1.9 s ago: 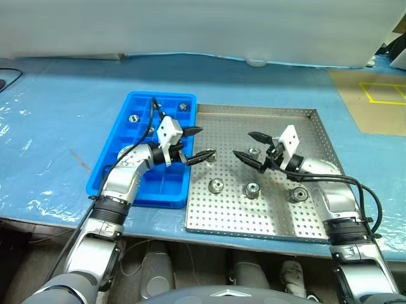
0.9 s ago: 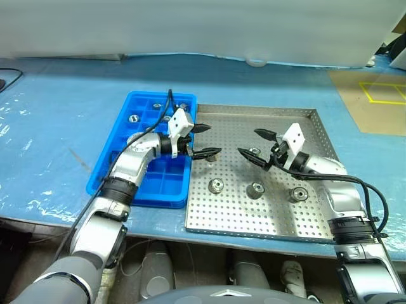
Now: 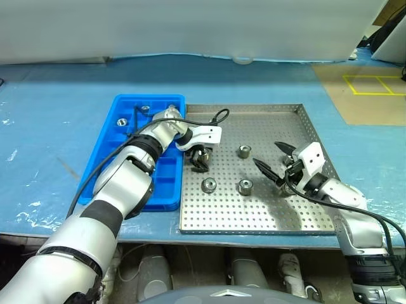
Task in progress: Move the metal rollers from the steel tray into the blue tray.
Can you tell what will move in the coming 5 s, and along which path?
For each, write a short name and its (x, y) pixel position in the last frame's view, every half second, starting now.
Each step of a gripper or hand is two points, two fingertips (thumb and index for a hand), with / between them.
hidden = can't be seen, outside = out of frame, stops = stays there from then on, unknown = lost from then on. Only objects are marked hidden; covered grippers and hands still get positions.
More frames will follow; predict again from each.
metal roller: (204, 154) (208, 152) (172, 141) (136, 130) (137, 124) (147, 135) (133, 144) (114, 151) (112, 153) (116, 151) (141, 141)
metal roller: (209, 185) (209, 185) (218, 187) (228, 189) (235, 189) (233, 188) (221, 187) (208, 185) (206, 181) (199, 132) (151, 153)
metal roller: (246, 187) (248, 187) (258, 193) (268, 198) (273, 202) (273, 200) (261, 193) (247, 187) (244, 186) (247, 187) (266, 197)
metal roller: (289, 160) (289, 160) (304, 168) (320, 176) (329, 182) (327, 180) hidden hidden (285, 157) hidden (328, 182)
metal roller: (287, 189) (287, 189) hidden hidden (325, 213) hidden hidden (286, 189) (285, 187) (289, 190) hidden
left gripper: (211, 151)/(209, 170) (214, 147)/(213, 158) (173, 136)/(179, 142) (132, 125)/(145, 126) (131, 119)/(145, 120) (143, 119)/(164, 127) (186, 142)/(195, 159) (222, 175)/(214, 200) (214, 177)/(209, 193) (203, 127)/(211, 136) (146, 148)/(163, 150)
right gripper: (274, 143)/(252, 158) (271, 139)/(249, 155) (227, 130)/(214, 151) (184, 122)/(180, 148) (183, 126)/(178, 152) (195, 125)/(188, 151) (229, 137)/(218, 160) (264, 149)/(247, 168) (264, 130)/(245, 149) (231, 131)/(220, 154) (196, 131)/(192, 155)

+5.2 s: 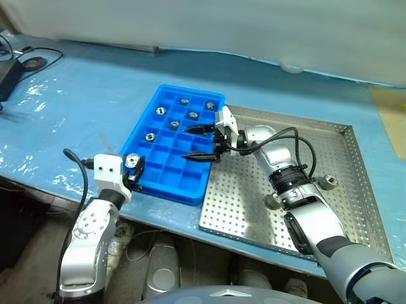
metal roller: (150, 137) (159, 136) hidden (113, 153) (107, 156) (109, 156) (123, 149) (137, 144) (150, 139) hidden (127, 147)
metal roller: (132, 161) (135, 164) hidden (98, 191) (93, 195) (95, 195) (108, 186) hidden hidden hidden hidden
metal roller: hidden hidden (280, 164) (247, 153) (236, 146) (231, 137) (199, 133) (177, 144) (154, 156) hidden hidden
metal roller: (273, 201) (279, 205) (278, 201) (250, 189) (241, 185) (244, 186) (254, 190) (265, 195) (276, 200) (271, 197) (256, 190)
metal roller: (328, 182) (337, 189) hidden (287, 158) (281, 155) (283, 155) hidden hidden (330, 181) hidden (302, 162)
metal roller: hidden hidden (318, 213) (291, 191) (281, 184) (285, 186) (297, 193) hidden hidden hidden (301, 196)
left gripper: (123, 156)/(144, 156) (124, 155)/(143, 158) (170, 119)/(190, 129) (226, 129)/(241, 143) (240, 140)/(250, 152) (233, 129)/(241, 136) (199, 124)/(211, 130) (171, 135)/(187, 140) (143, 146)/(164, 149) (171, 133)/(191, 145) (212, 137)/(223, 158)
right gripper: (183, 130)/(181, 156) (186, 129)/(183, 154) (226, 116)/(218, 140) (280, 130)/(259, 148) (291, 140)/(266, 156) (261, 137)/(243, 156) (225, 132)/(217, 153) (210, 132)/(205, 155) (195, 132)/(193, 156) (214, 138)/(210, 161) (247, 162)/(239, 181)

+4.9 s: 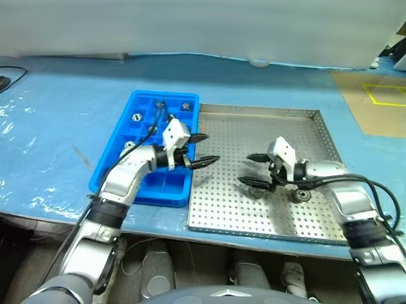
metal roller: (129, 146) (118, 151) (130, 146) (146, 140) (160, 135) hidden (140, 139) (146, 137) (148, 137) (154, 135) (152, 136)
metal roller: hidden (103, 187) (114, 181) (128, 173) (141, 165) hidden hidden hidden (129, 169) (135, 166) (133, 167)
metal roller: hidden hidden hidden hidden (170, 153) (164, 153) (150, 156) (156, 155) (158, 155) (164, 153) (162, 153)
metal roller: (257, 191) (252, 187) (230, 170) (203, 153) (184, 140) (178, 140) (164, 143) (169, 141) (171, 141) (177, 140) (176, 140)
metal roller: (304, 163) (292, 158) (306, 167) (323, 178) (340, 189) (332, 181) (317, 171) (322, 174) (324, 176) (331, 181) (330, 180)
metal roller: (301, 196) hidden hidden hidden (334, 219) hidden hidden hidden (319, 207) (325, 212) (324, 210)
left gripper: (209, 136)/(220, 157) (224, 139)/(232, 161) (194, 139)/(207, 158) (159, 142)/(178, 158) (132, 143)/(155, 156) (162, 129)/(182, 143) (148, 130)/(169, 142) (135, 135)/(156, 146) (114, 139)/(138, 146) (110, 140)/(136, 147) (124, 133)/(147, 143)
right gripper: (246, 157)/(237, 179) (251, 180)/(245, 191) (228, 163)/(223, 175) (201, 147)/(197, 159) (180, 132)/(173, 150) (207, 115)/(200, 134) (190, 117)/(183, 132) (179, 119)/(174, 137) (159, 127)/(155, 145) (162, 133)/(160, 145) (172, 128)/(169, 139)

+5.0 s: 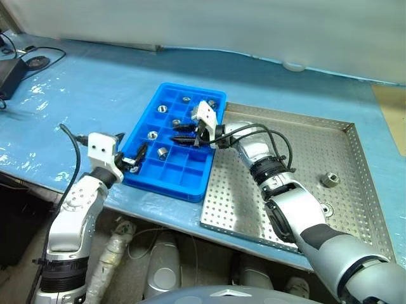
metal roller: (152, 136) (137, 141) (128, 145) (117, 151) (115, 152) (121, 149) (129, 146) (143, 141) (141, 141) (154, 137) hidden
metal roller: (133, 167) (120, 174) (112, 180) (102, 188) (100, 189) hidden hidden hidden hidden (134, 169) hidden
metal roller: (162, 153) hidden hidden (131, 167) (129, 168) hidden hidden (154, 158) (152, 158) (164, 155) hidden
metal roller: (176, 140) hidden (161, 147) (152, 150) (150, 151) (156, 149) (164, 148) (175, 144) (174, 144) (185, 143) (184, 143)
metal roller: (330, 180) (327, 157) hidden (232, 125) (202, 149) (206, 148) (212, 148) (225, 147) (196, 132) (177, 165) (173, 179)
metal roller: (324, 210) (308, 198) (298, 191) (291, 186) (289, 186) (293, 190) (298, 196) hidden hidden (325, 213) hidden
left gripper: (124, 133)/(147, 143) (171, 131)/(189, 144) (207, 133)/(221, 150) (220, 137)/(232, 156) (220, 139)/(232, 157) (198, 140)/(211, 157) (171, 141)/(185, 158) (158, 142)/(177, 155) (132, 139)/(154, 151) (138, 139)/(160, 151) (167, 126)/(183, 141)
right gripper: (172, 128)/(169, 139) (217, 129)/(207, 144) (260, 136)/(244, 152) (291, 148)/(270, 161) (289, 146)/(268, 159) (260, 138)/(242, 152) (224, 129)/(211, 144) (221, 141)/(214, 151) (188, 127)/(184, 140) (179, 148)/(175, 164) (198, 132)/(192, 151)
human hand: outside outside (311, 155)/(299, 147) (235, 133)/(223, 127) (217, 145)/(199, 129) outside outside outside outside outside outside

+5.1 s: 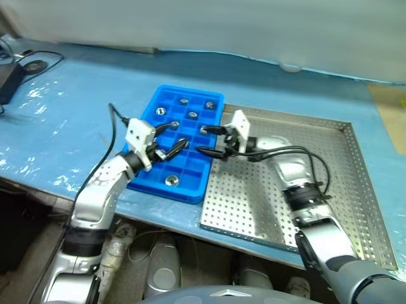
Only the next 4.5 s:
metal roller: hidden (119, 150) (112, 153) (110, 154) (110, 154) (110, 154) (113, 152) (125, 147) (137, 142) (147, 139)
metal roller: hidden (104, 187) (97, 192) (95, 194) (96, 193) (96, 193) (99, 190) hidden hidden hidden
metal roller: hidden (133, 166) (126, 170) (124, 171) (125, 170) (125, 170) hidden hidden hidden (159, 156)
metal roller: (183, 143) hidden (147, 152) (145, 152) (146, 152) (146, 152) (149, 151) (159, 148) (170, 146) (179, 144)
metal roller: (172, 181) hidden hidden hidden hidden hidden (144, 189) (151, 186) (160, 183) (169, 181)
metal roller: hidden (292, 189) (285, 186) (278, 174) (273, 170) (267, 169) (245, 156) (212, 144) (195, 148) (192, 161)
left gripper: (173, 123)/(187, 139) (217, 129)/(230, 146) (232, 134)/(243, 153) (229, 134)/(240, 154) (223, 134)/(234, 153) (223, 142)/(232, 163) (214, 146)/(223, 169) (189, 146)/(200, 167) (172, 148)/(186, 167) (166, 149)/(182, 167)
right gripper: (202, 129)/(195, 148) (267, 135)/(251, 149) (294, 178)/(277, 189) (288, 170)/(281, 175) (279, 162)/(272, 168) (270, 160)/(262, 166) (247, 145)/(241, 150) (211, 134)/(207, 141) (193, 137)/(190, 148) (190, 145)/(188, 163)

